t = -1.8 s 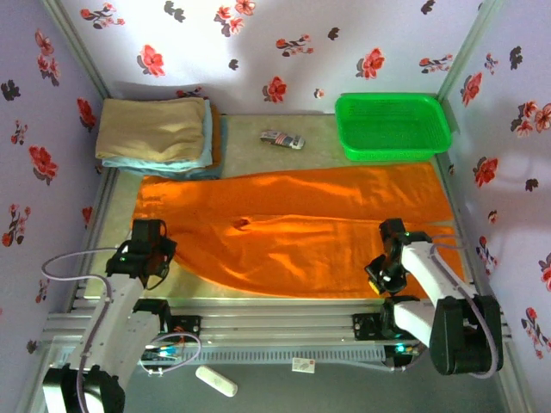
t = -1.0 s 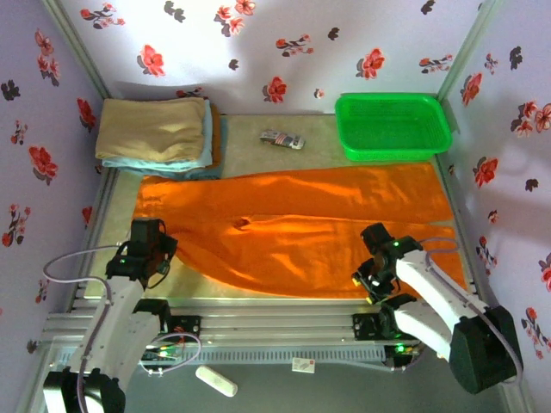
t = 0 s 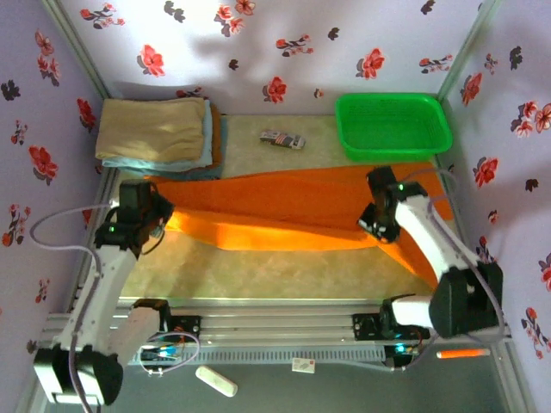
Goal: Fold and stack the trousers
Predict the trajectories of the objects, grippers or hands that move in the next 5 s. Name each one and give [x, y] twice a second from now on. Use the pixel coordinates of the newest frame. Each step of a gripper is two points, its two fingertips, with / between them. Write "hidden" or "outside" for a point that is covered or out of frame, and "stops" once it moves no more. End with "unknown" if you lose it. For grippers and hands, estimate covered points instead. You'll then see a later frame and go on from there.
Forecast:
orange trousers: [310, 213] [297, 198] stops
robot's left gripper: [165, 207]/[166, 207] [175, 164]/[176, 163] [171, 169]/[175, 165] [154, 196]/[174, 175] [166, 247]/[183, 225] [166, 246]/[172, 238] [165, 245]/[178, 227] [167, 245]/[176, 227] [164, 214]/[173, 195] [169, 229]/[178, 209] [172, 221]/[172, 221]
robot's right gripper: [372, 234]/[372, 234] [369, 174]/[369, 175] [358, 167]/[367, 168] [335, 185]/[348, 189] [294, 207]/[305, 210] [299, 208]/[311, 211] [313, 209]/[324, 212] [317, 216]/[329, 219] [317, 220]/[329, 223] [319, 222]/[330, 225] [322, 220]/[333, 224]

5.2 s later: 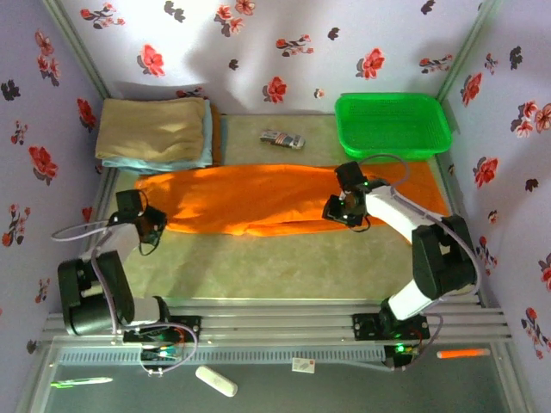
orange trousers: [294, 199] [263, 212] [262, 213] [262, 213] [262, 213] [263, 212] [267, 208] [269, 206] stops
robot's left gripper: [162, 223]/[162, 223] [132, 242]/[132, 241] [141, 243]/[148, 218] [158, 231]/[171, 209] [163, 230]/[175, 208] [164, 230]/[176, 208] [168, 229]/[181, 208] [185, 223]/[203, 205] [208, 232]/[228, 221] [212, 233]/[231, 222] [212, 234]/[232, 223]
robot's right gripper: [328, 217]/[340, 221] [356, 214]/[368, 221] [395, 230]/[406, 244] [405, 176]/[414, 187] [399, 193]/[408, 199] [403, 188]/[405, 189] [409, 146]/[413, 149] [402, 164]/[416, 173] [400, 205]/[409, 215] [402, 210]/[403, 212] [406, 204]/[407, 205]

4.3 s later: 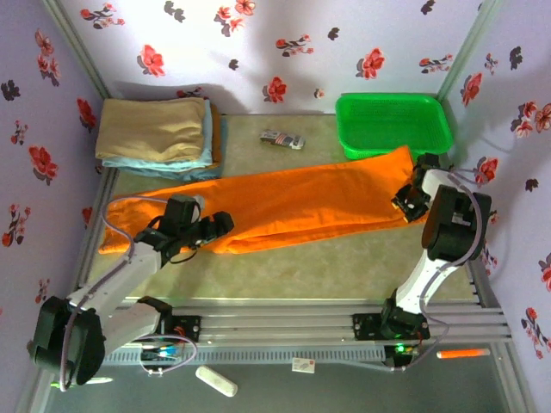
orange trousers: [269, 206] [271, 208] [273, 211] [274, 213] [273, 212] [269, 210] [269, 211] [257, 212] [242, 213] [227, 213] [224, 213]
robot's left gripper: [211, 234]/[231, 223] [212, 234]/[232, 223] [212, 234]/[232, 223] [212, 234]/[232, 223] [205, 233]/[222, 218] [198, 229]/[213, 213] [191, 238]/[207, 220] [183, 234]/[201, 216] [174, 228]/[193, 210] stops
robot's right gripper: [398, 208]/[405, 217] [405, 205]/[406, 206] [415, 205]/[417, 208] [424, 214]/[426, 218] [426, 199]/[438, 216] [413, 205]/[428, 218] [420, 211]/[421, 211] [394, 183]/[395, 184] [283, 176]/[285, 177] [239, 208]/[240, 208] [234, 202]/[252, 205]

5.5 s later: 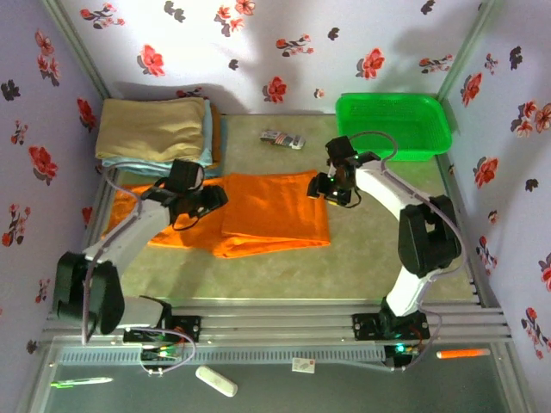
orange trousers: [224, 213] [224, 213] [253, 214] [309, 209] [301, 210] [275, 213] [268, 213] stops
robot's left gripper: [213, 205]/[224, 199] [210, 211]/[222, 205] [197, 205]/[210, 198] [182, 214]/[197, 204] [197, 225]/[199, 224] [210, 226]/[210, 226] [210, 227]/[211, 226] [202, 230]/[207, 226] [182, 195]/[197, 186] [200, 178]/[211, 175] [209, 175]/[209, 175]
robot's right gripper: [313, 196]/[329, 201] [317, 215]/[323, 217] [336, 214]/[336, 214] [402, 192]/[402, 192] [325, 171]/[325, 171] [251, 193]/[252, 193] [226, 208]/[227, 208] [233, 192]/[247, 197] [294, 188]/[309, 196] [308, 191]/[325, 201] [307, 222]/[314, 225]

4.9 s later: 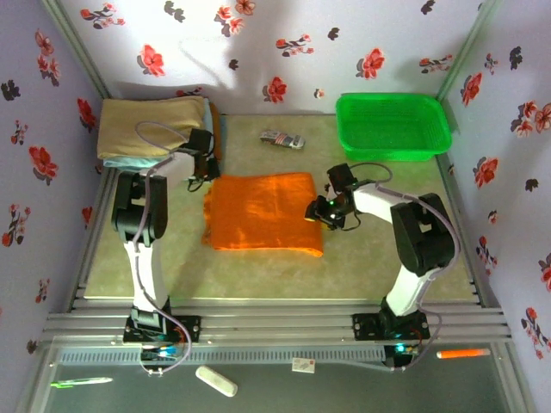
orange trousers: [264, 213] [277, 226] [287, 232] [288, 233] [289, 232] [285, 226] [252, 179] [211, 150] [193, 136] [187, 135] [184, 138]
stack of folded clothes: [161, 138] [174, 141] [190, 148] stops
robot's left gripper: [208, 175]/[209, 175] [229, 178]/[230, 178] [243, 188]/[270, 186] [224, 225]/[253, 224] [244, 234]/[248, 234] [243, 222]/[245, 222] [195, 179]/[197, 178] [144, 153]/[146, 151] [141, 140]/[144, 139] [120, 171]/[138, 154] [105, 167]/[123, 151]
robot's right gripper: [307, 220]/[318, 225] [325, 240]/[326, 240] [336, 244]/[349, 250] [336, 239]/[353, 247] [336, 242]/[337, 242] [339, 230]/[339, 230] [306, 178]/[306, 179] [247, 130]/[247, 130] [245, 121]/[245, 121] [257, 118]/[268, 125] [270, 119]/[282, 126]

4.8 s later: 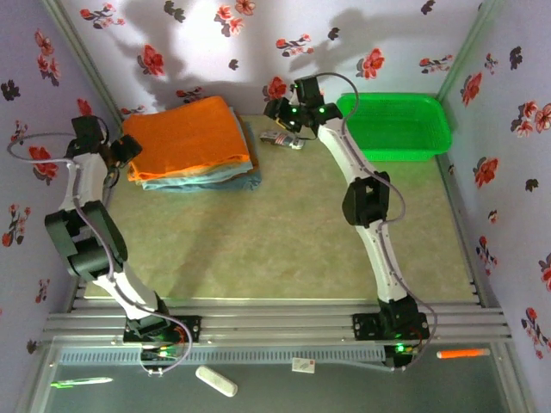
orange trousers: [184, 139] [184, 138] [183, 138] [176, 131] [170, 126] stops
stack of folded clothes: [193, 149] [192, 148] [192, 148] [186, 144] [180, 141] stops
robot's left gripper: [112, 169]/[133, 150] [172, 188]/[173, 188] [201, 197]/[201, 197] [194, 182]/[194, 182] [183, 178]/[183, 177] [159, 191]/[159, 191] [115, 219]/[133, 193] [125, 228]/[150, 209] [135, 218]/[164, 208] [145, 191]/[174, 186] [149, 193]/[178, 189]
robot's right gripper: [265, 114]/[276, 121] [302, 152]/[316, 159] [341, 198]/[359, 207] [355, 204]/[374, 214] [356, 203]/[376, 213] [362, 199]/[384, 209] [390, 189]/[417, 204] [376, 190]/[407, 198] [370, 189]/[403, 191] [372, 202]/[401, 207] [378, 187]/[407, 195]

